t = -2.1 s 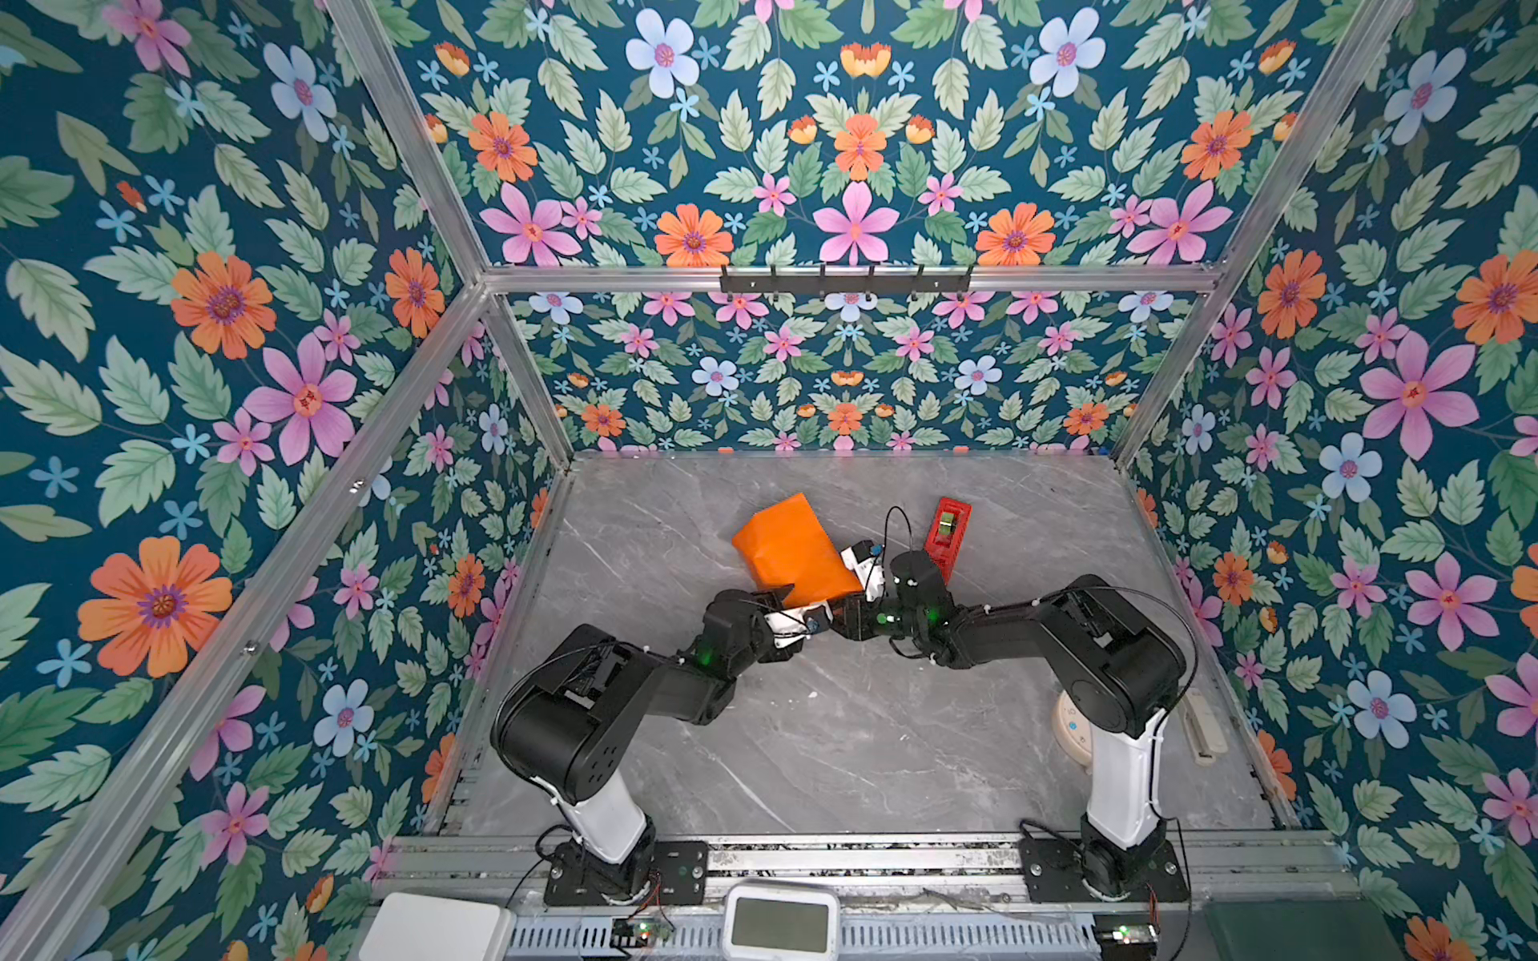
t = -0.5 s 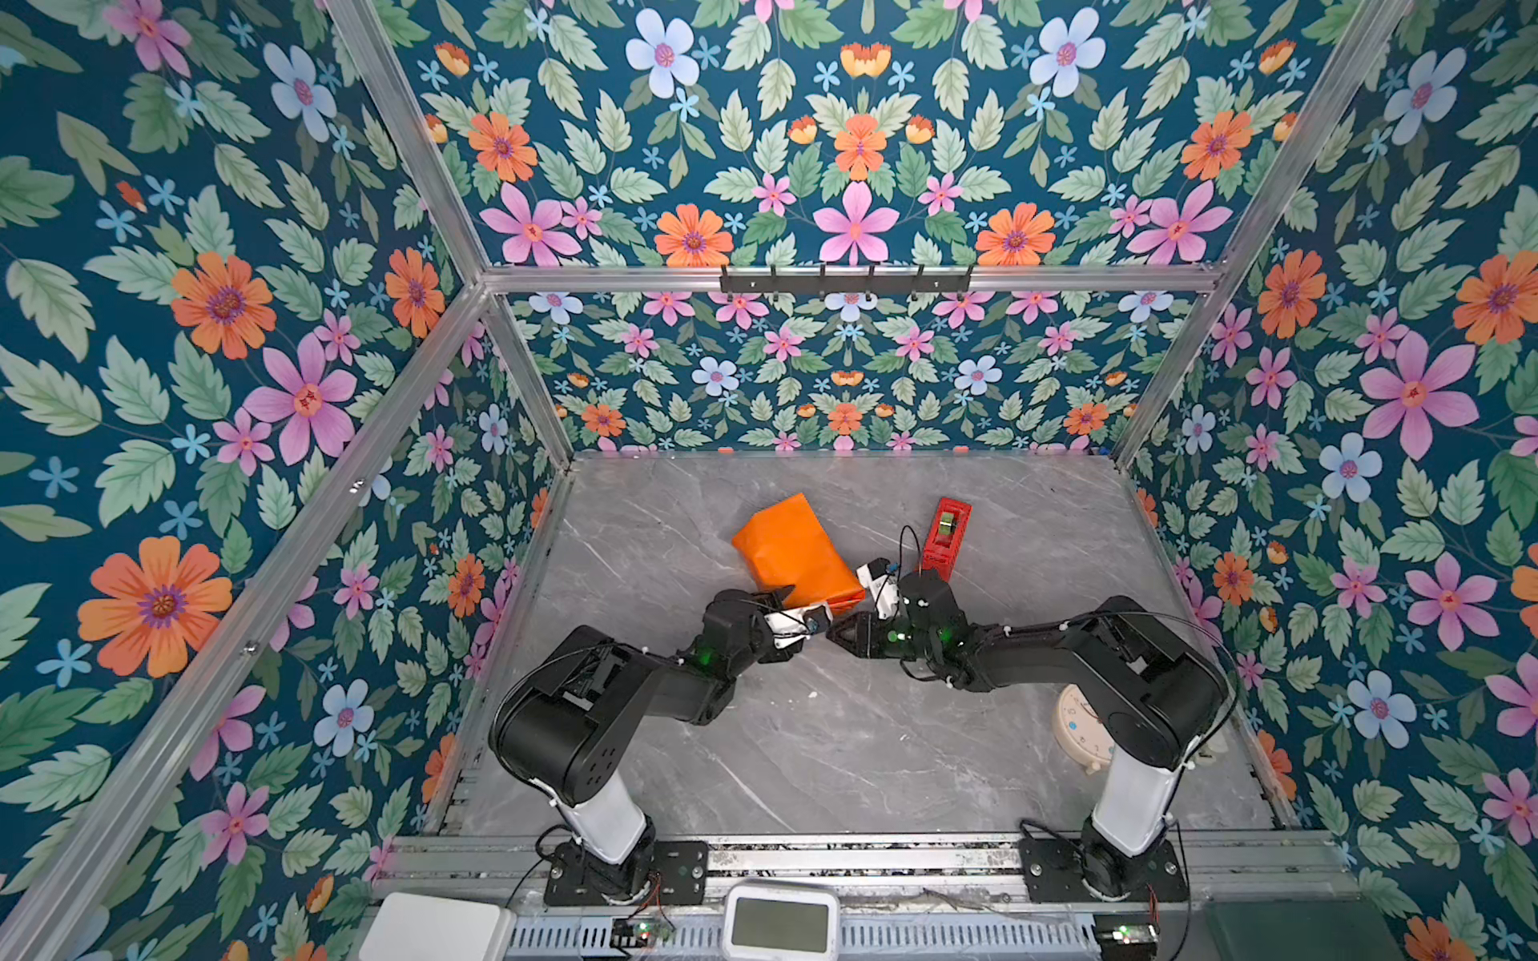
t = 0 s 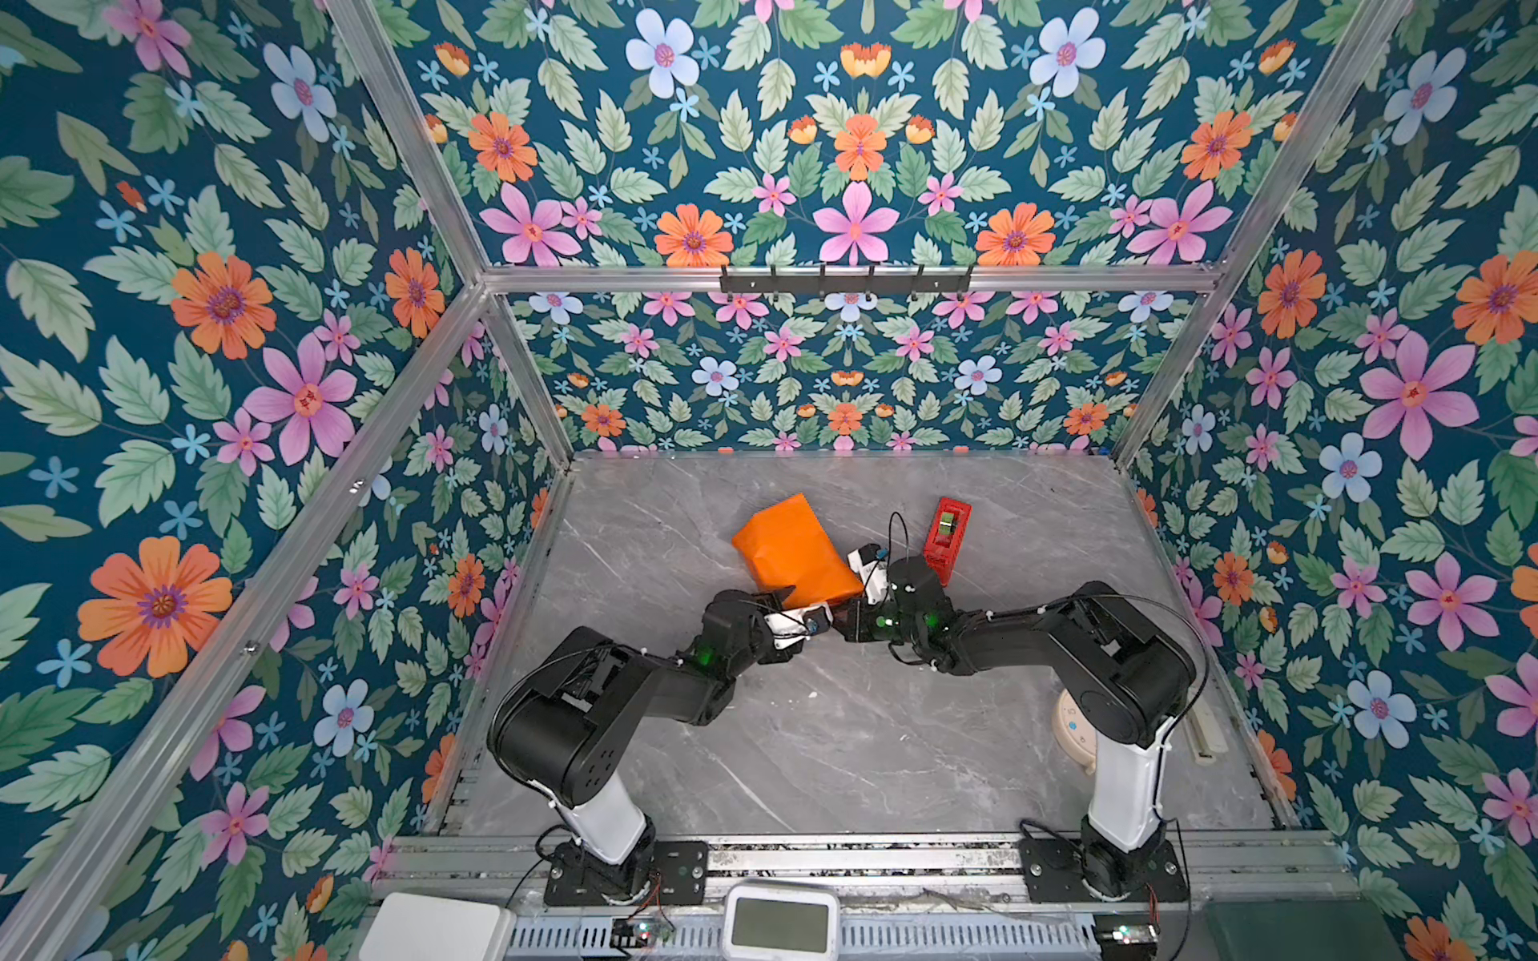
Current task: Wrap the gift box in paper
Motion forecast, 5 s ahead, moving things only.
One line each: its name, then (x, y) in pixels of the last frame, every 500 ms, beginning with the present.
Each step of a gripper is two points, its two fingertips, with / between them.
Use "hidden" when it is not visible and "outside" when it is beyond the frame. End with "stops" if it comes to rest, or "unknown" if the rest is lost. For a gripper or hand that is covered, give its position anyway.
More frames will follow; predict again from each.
gift box in orange paper: (795, 555) (795, 555) (796, 559) (799, 566) (809, 576) (828, 594) (830, 584) (832, 575) (834, 577) (835, 585) (840, 591)
robot's left gripper: (792, 589)/(805, 620) (792, 589)/(805, 621) (790, 578)/(813, 626) (722, 556)/(769, 555) (783, 606)/(810, 596) (787, 602)/(816, 586) (797, 558)/(827, 545) (797, 567)/(830, 553) (799, 568)/(830, 554) (800, 567)/(824, 557) (803, 576)/(827, 572)
robot's right gripper: (823, 614)/(826, 614) (813, 613)/(816, 613) (826, 611)/(829, 612) (837, 559)/(866, 564) (840, 601)/(856, 605) (838, 593)/(864, 603) (842, 559)/(867, 564) (842, 553)/(867, 552) (848, 554)/(872, 551) (852, 563)/(876, 561) (857, 577)/(881, 581)

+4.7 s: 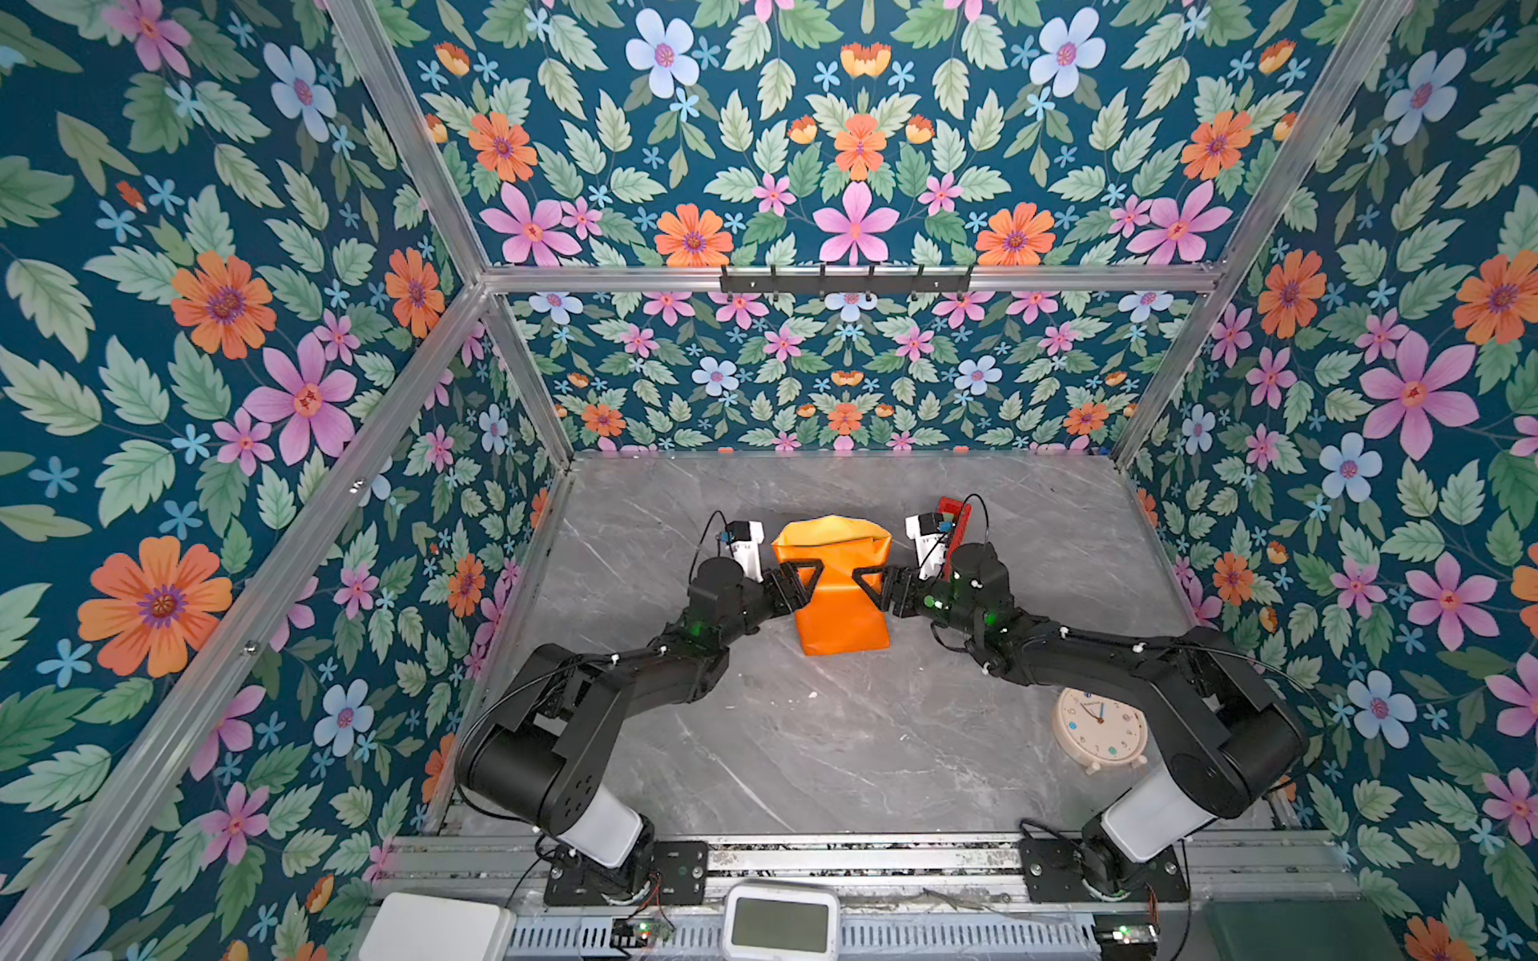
robot's left gripper: (800, 572)/(824, 564) (807, 579)/(831, 577) (790, 567)/(822, 564) (801, 560)/(822, 561) (807, 558)/(824, 560) (807, 557)/(823, 559) (808, 557)/(823, 559) (798, 555)/(830, 559) (752, 570)/(788, 565) (789, 572)/(824, 570) (798, 569)/(834, 572)
robot's right gripper: (853, 573)/(874, 573) (861, 573)/(892, 578) (872, 577)/(894, 579) (884, 575)/(900, 574) (884, 572)/(903, 570) (917, 566)/(936, 566) (887, 563)/(904, 565) (872, 566)/(888, 569) stops

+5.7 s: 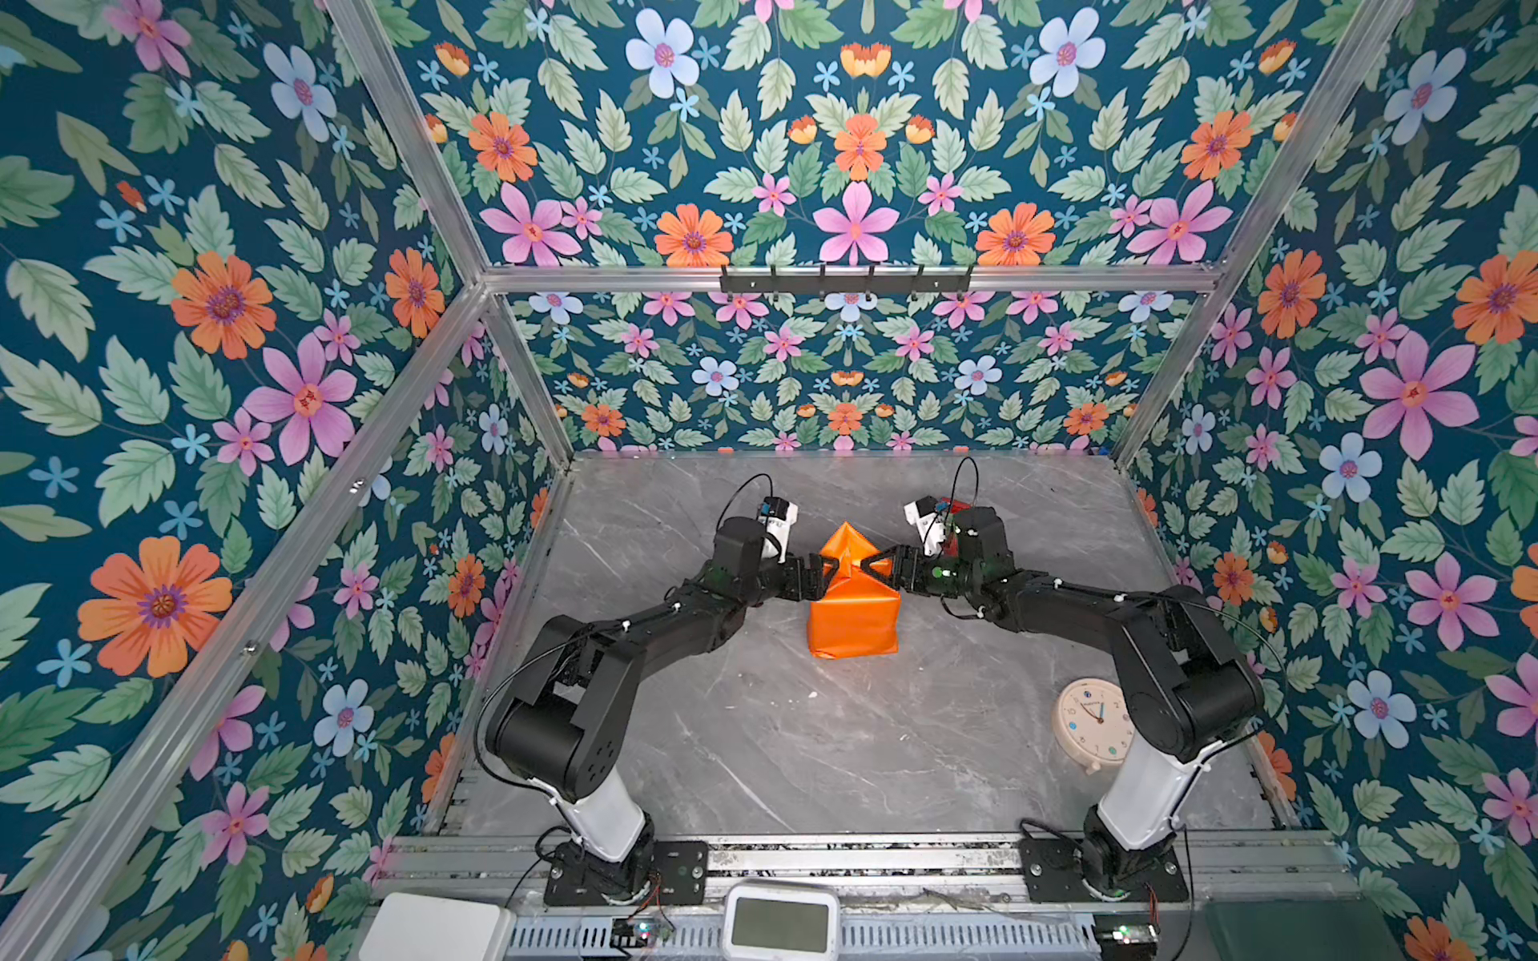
gift box in orange paper: (853, 598) (852, 599) (851, 601) (851, 601) (851, 604) (852, 612) (855, 622) (858, 632) stops
robot's left gripper: (792, 555)/(835, 562) (805, 546)/(834, 557) (833, 537)/(849, 552) (848, 531)/(857, 541) (856, 544)/(857, 545) (858, 554)/(858, 555) (868, 591)/(870, 594) (865, 603)/(876, 619) (864, 603)/(877, 622) (856, 601)/(877, 628) (801, 587)/(846, 592)
robot's right gripper: (864, 567)/(882, 572) (863, 567)/(880, 569) (862, 567)/(878, 569) (862, 568)/(877, 570) (863, 569)/(879, 572) (876, 581)/(891, 586) (877, 589)/(889, 593) (885, 588)/(903, 595) (871, 573)/(893, 582) (870, 597)/(887, 604) (871, 598)/(888, 603)

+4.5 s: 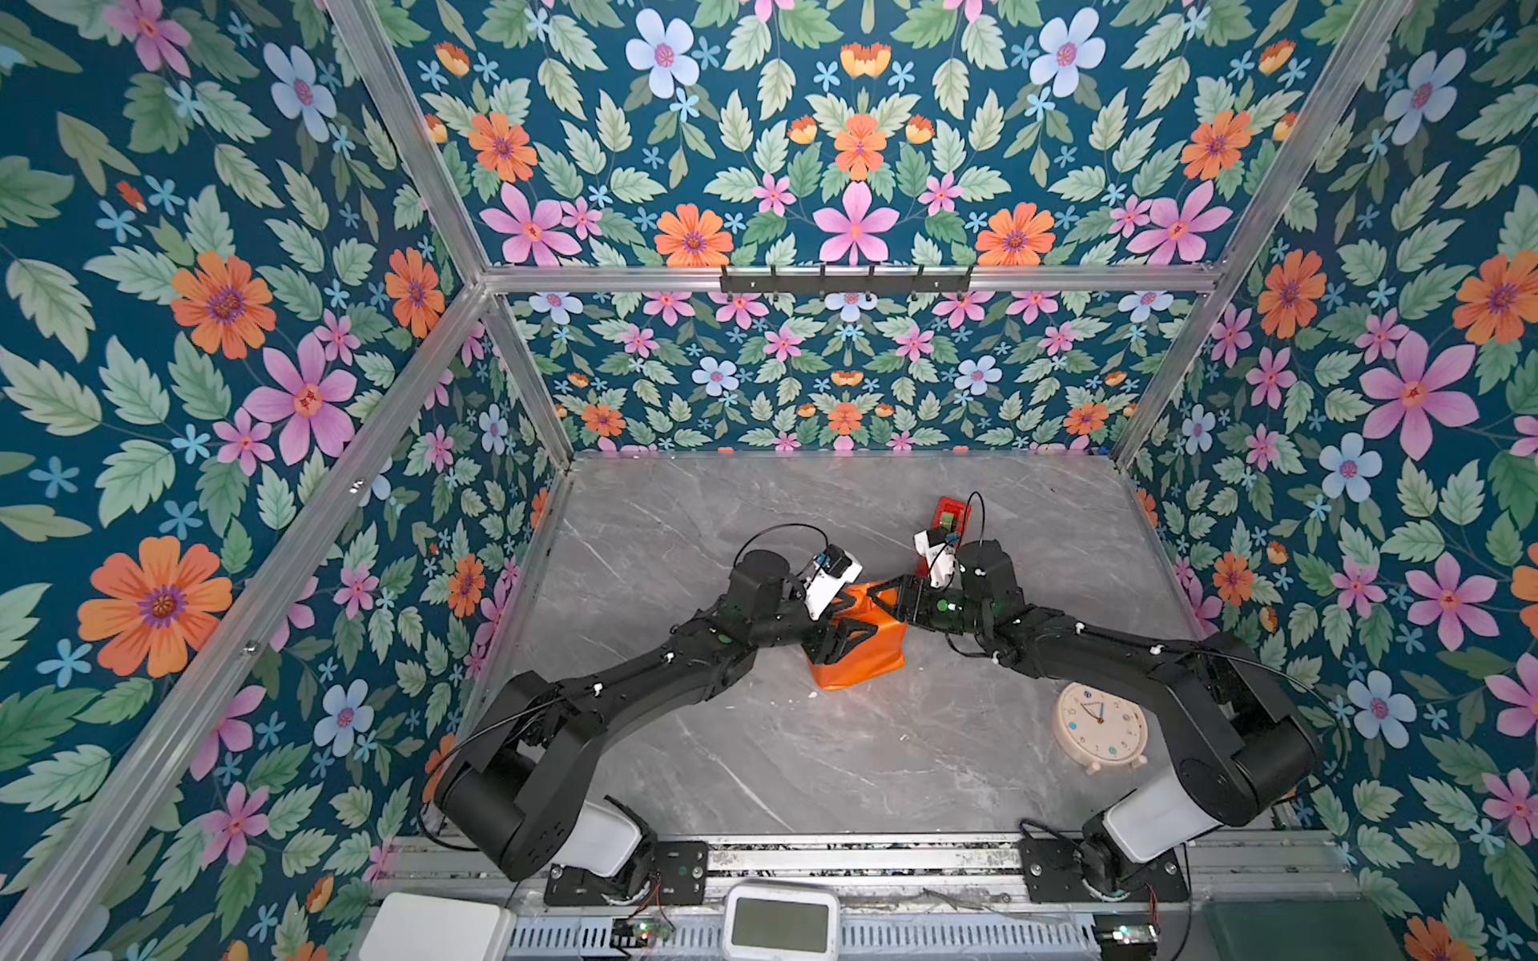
robot's left gripper: (856, 601)/(877, 628) (801, 587)/(846, 592) (802, 608)/(845, 613) (799, 606)/(843, 613) (805, 620)/(848, 621) (805, 638)/(848, 645) stops
robot's right gripper: (870, 597)/(887, 604) (871, 598)/(888, 603) (869, 591)/(891, 598) (862, 619)/(887, 626) (863, 634)/(887, 640) (863, 626)/(890, 633) (863, 640)/(886, 647) (863, 634)/(889, 641) (940, 547)/(957, 563) (939, 537)/(951, 552) (933, 541)/(935, 546)

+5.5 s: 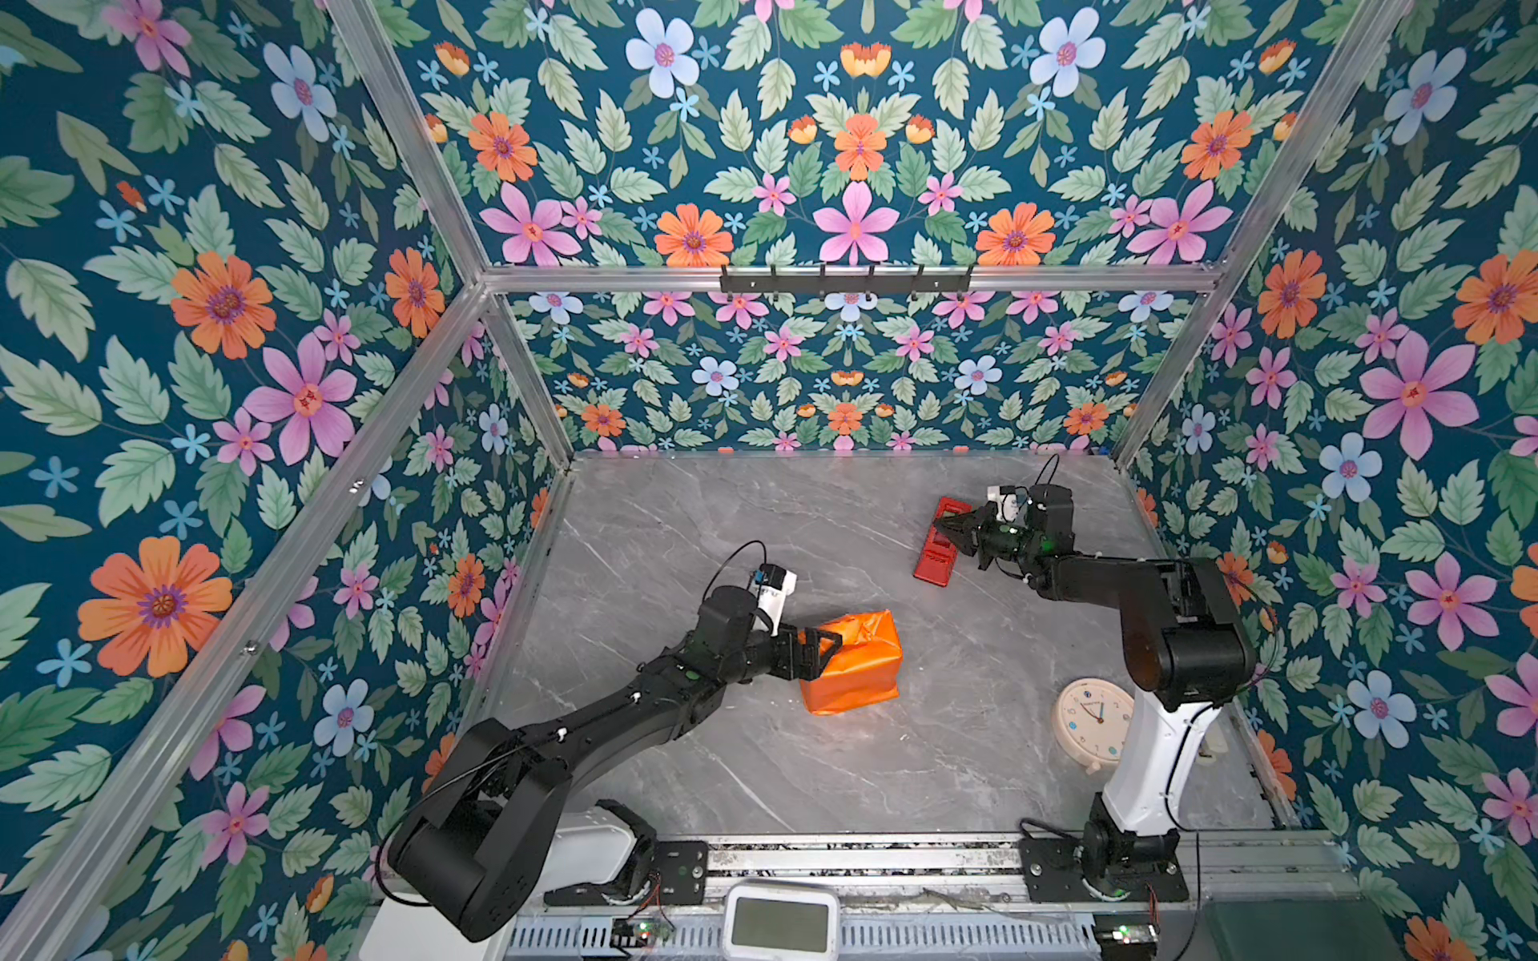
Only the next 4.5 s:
robot's right gripper: (935, 520)/(935, 521) (922, 551)/(923, 552) (927, 586)/(927, 586) (937, 600)/(937, 601) (895, 621)/(895, 621) (840, 642)/(841, 643) (848, 670)/(849, 671) stops

